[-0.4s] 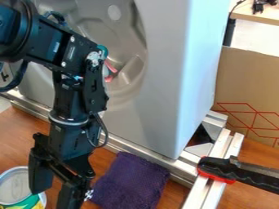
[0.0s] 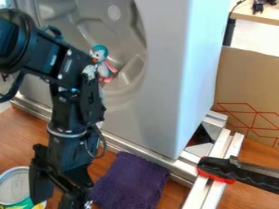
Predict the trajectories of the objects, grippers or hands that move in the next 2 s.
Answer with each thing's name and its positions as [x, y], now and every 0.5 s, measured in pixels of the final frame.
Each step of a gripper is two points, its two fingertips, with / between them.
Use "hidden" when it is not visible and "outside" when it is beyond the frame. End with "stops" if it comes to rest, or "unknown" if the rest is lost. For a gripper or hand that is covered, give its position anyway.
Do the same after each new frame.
green and yellow tin can: [20, 195] [20, 195] [14, 195] [1, 184] hidden
black robot gripper: [40, 202]/[66, 207] [33, 207]/[60, 207] [23, 205]/[49, 207] [0, 194]/[24, 206] [0, 182]/[10, 193]

